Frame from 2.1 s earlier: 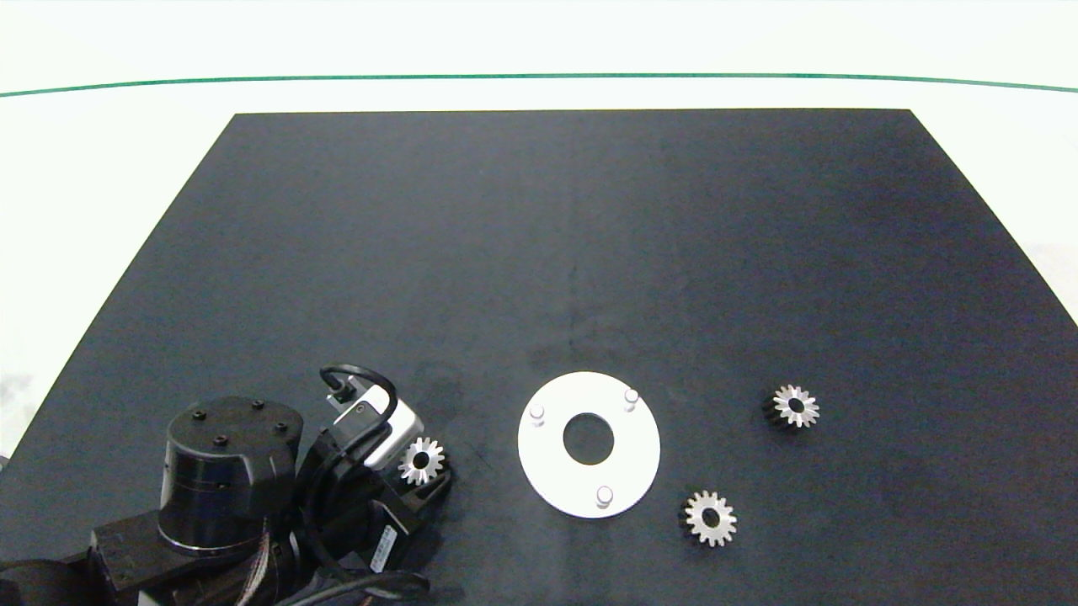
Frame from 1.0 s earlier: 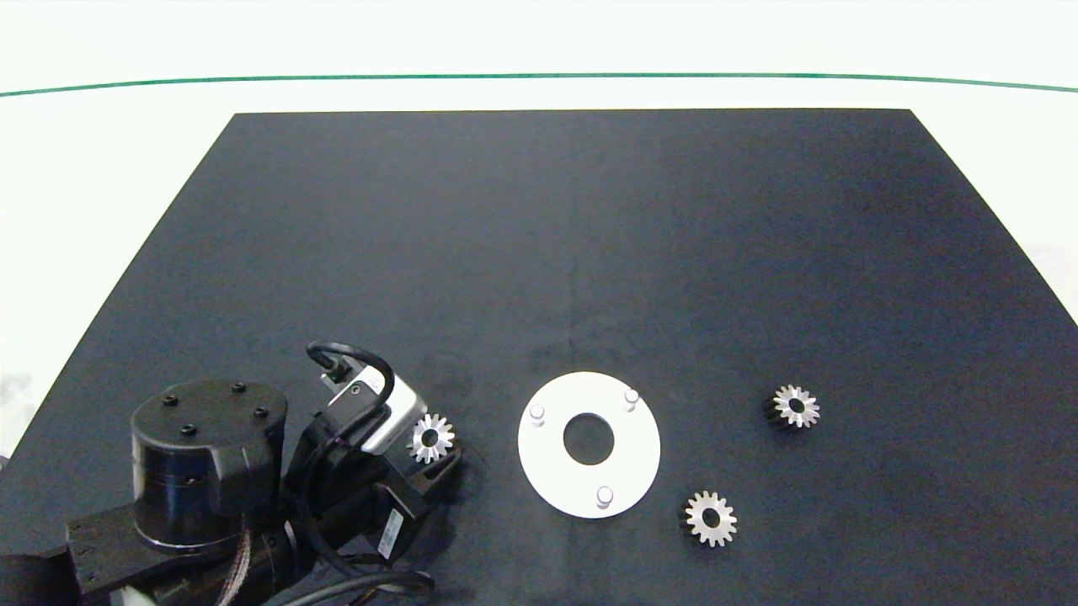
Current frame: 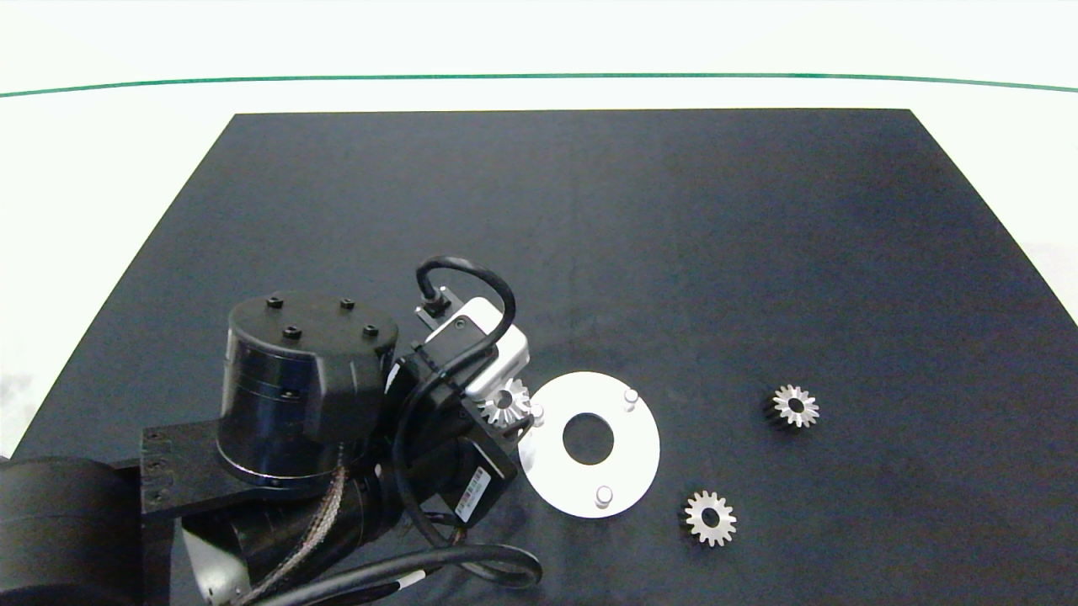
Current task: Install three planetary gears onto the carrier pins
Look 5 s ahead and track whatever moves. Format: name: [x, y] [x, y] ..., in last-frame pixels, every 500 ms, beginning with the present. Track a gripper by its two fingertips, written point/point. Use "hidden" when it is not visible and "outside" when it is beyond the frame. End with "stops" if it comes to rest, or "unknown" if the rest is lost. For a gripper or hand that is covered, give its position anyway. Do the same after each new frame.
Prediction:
small silver gear: [504, 402] [531, 423] [541, 426] [542, 424] [540, 419] [536, 414] stops
robot's right gripper: outside outside outside outside outside outside outside outside outside outside/[1027, 510] [797, 597]/[850, 487]

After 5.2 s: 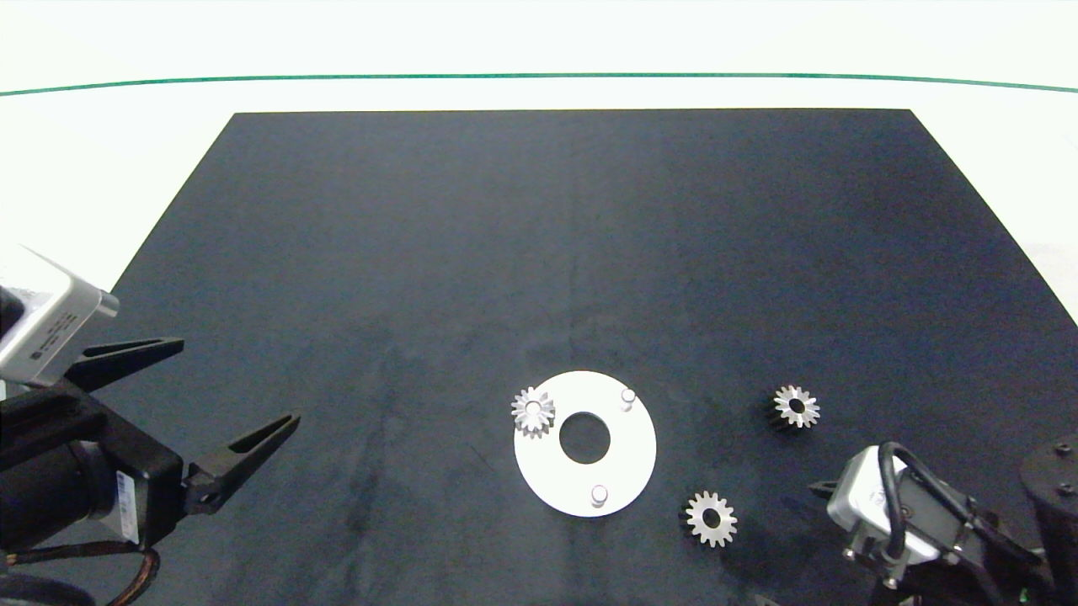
small silver gear: [709, 518] [709, 518] [709, 518] [709, 518] [709, 518] [709, 519] [710, 520] [711, 521] [709, 510] [697, 488] [672, 484]
robot's right gripper: [756, 592]/[810, 485] [708, 582]/[762, 482] [686, 568]/[737, 480] [685, 557]/[728, 484] [683, 537]/[718, 481] [688, 534]/[714, 491] [696, 528]/[712, 501] [702, 523]/[710, 510] [703, 509]/[705, 506] [694, 488]/[696, 485] [672, 477]/[674, 474]

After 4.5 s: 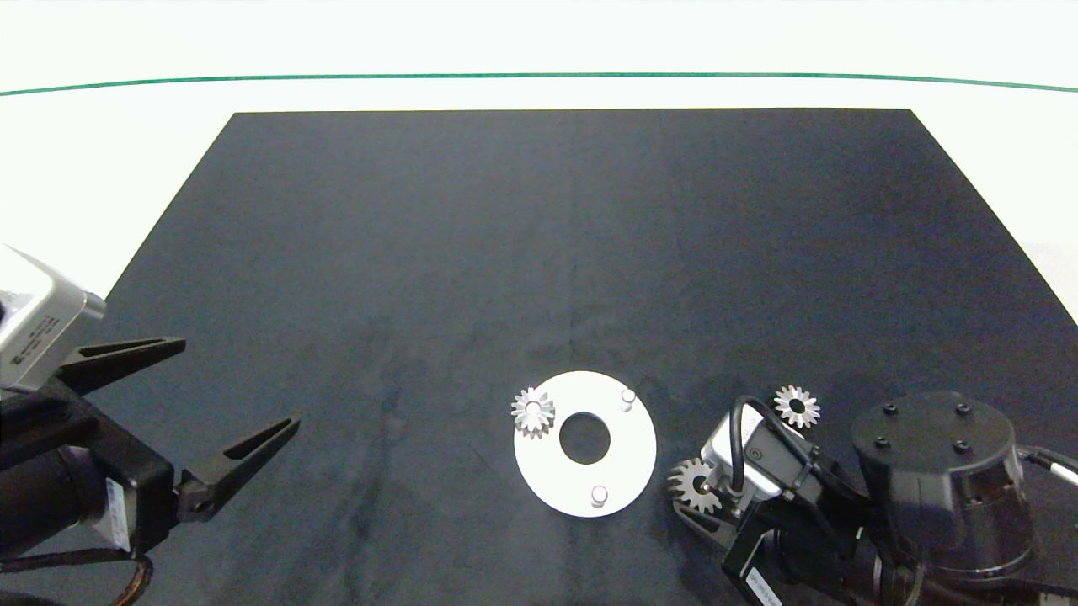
small silver gear: [696, 486] [670, 484] [638, 482] [619, 500] [610, 495] [605, 494] [603, 494] [603, 487] stops
robot's right gripper: [693, 486]/[695, 483] [669, 478]/[671, 475] [634, 476]/[636, 473] [616, 497]/[618, 494] [605, 490]/[607, 487] [602, 488]/[604, 485] [600, 489]/[603, 486] [599, 482]/[601, 479] [566, 525]/[632, 435] [570, 523]/[636, 433] [720, 419]/[794, 359]

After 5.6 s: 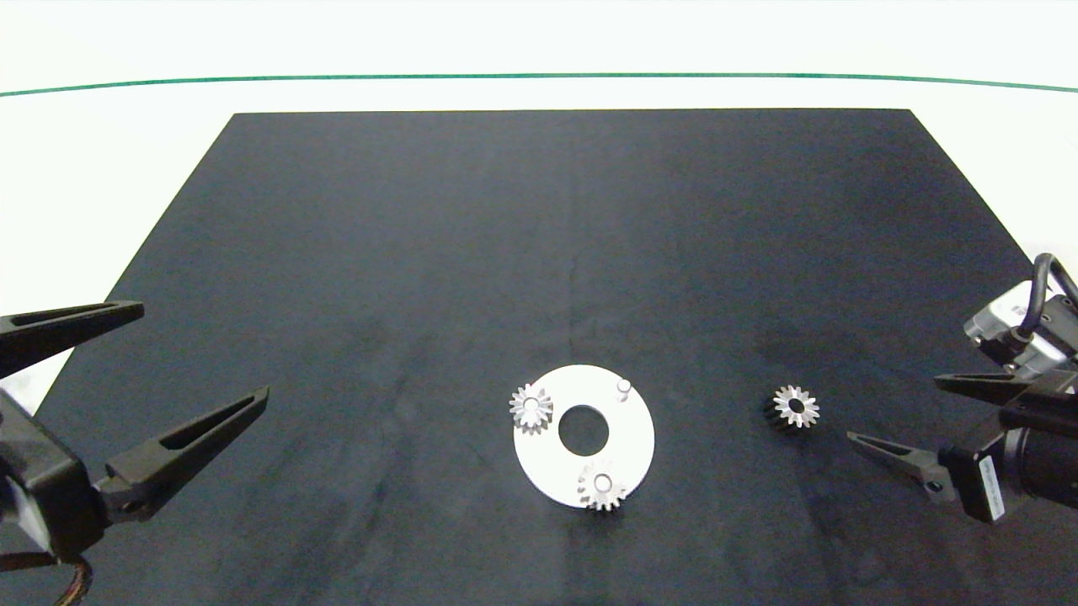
robot's right gripper: [851, 429]/[938, 374] [809, 442]/[882, 385] [778, 433]/[848, 381] [766, 424]/[835, 377] [762, 427]/[830, 380] [763, 417]/[820, 379] [767, 416]/[813, 384] [771, 415]/[806, 390] [776, 411]/[801, 394] [782, 407]/[796, 397] [786, 404]/[792, 400]

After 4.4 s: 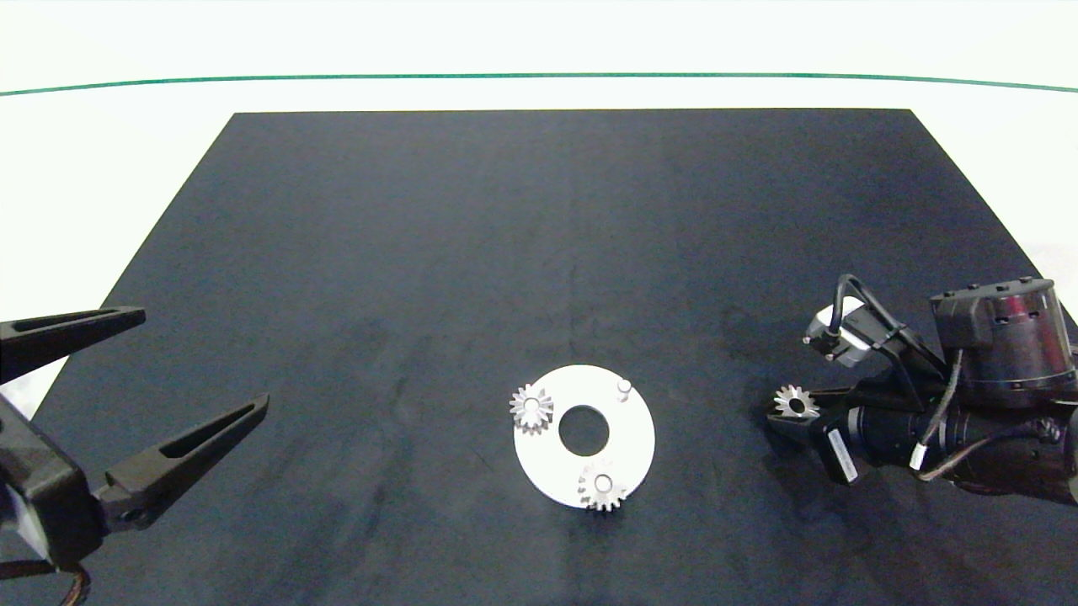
small silver gear: [793, 406] [793, 404] [792, 384] [786, 376] [752, 346] [710, 362] [683, 370] [666, 370] [647, 379] [637, 379] [630, 380]
robot's right gripper: [780, 408]/[797, 397] [786, 405]/[793, 400] [786, 383]/[786, 383] [781, 376]/[781, 376] [743, 343]/[743, 343] [700, 363]/[700, 363] [679, 365]/[679, 365] [662, 367]/[662, 367] [645, 376]/[645, 376] [636, 376]/[636, 376] [627, 379]/[627, 379]

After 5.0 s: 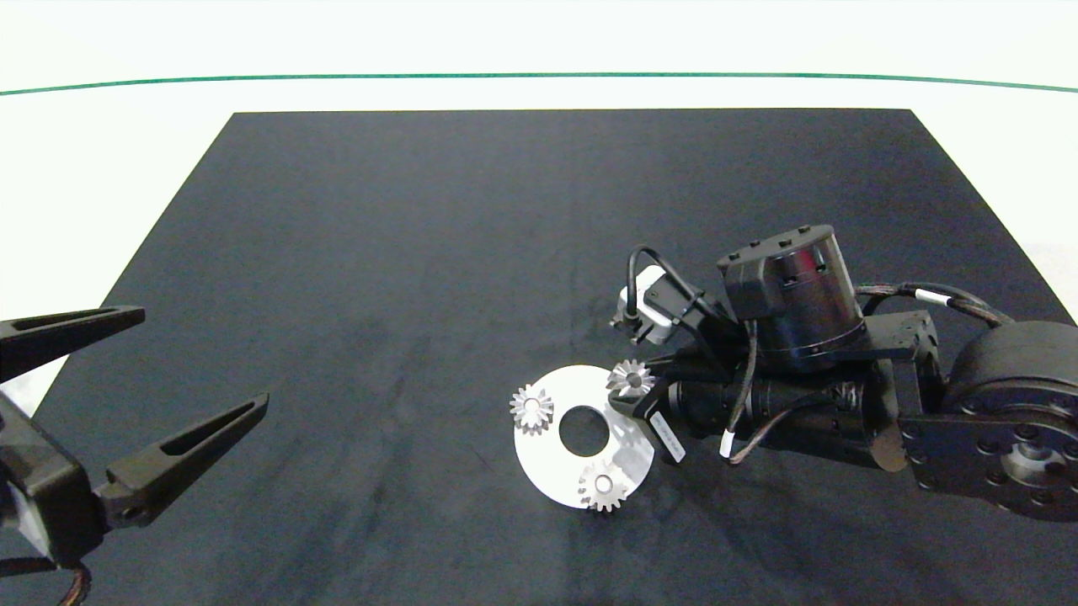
small silver gear: [630, 380] [630, 380] [628, 378] [626, 376] [625, 373] [625, 372] [626, 362] [630, 350] [632, 352] [632, 354] [626, 362]
robot's right gripper: [627, 379]/[627, 379] [628, 378]/[628, 378] [629, 378]/[629, 378] [627, 374]/[627, 374] [626, 373]/[626, 373] [626, 371]/[626, 371] [626, 364]/[626, 364] [628, 350]/[628, 350] [631, 364]/[631, 364] [633, 349]/[633, 349] [622, 361]/[622, 361]

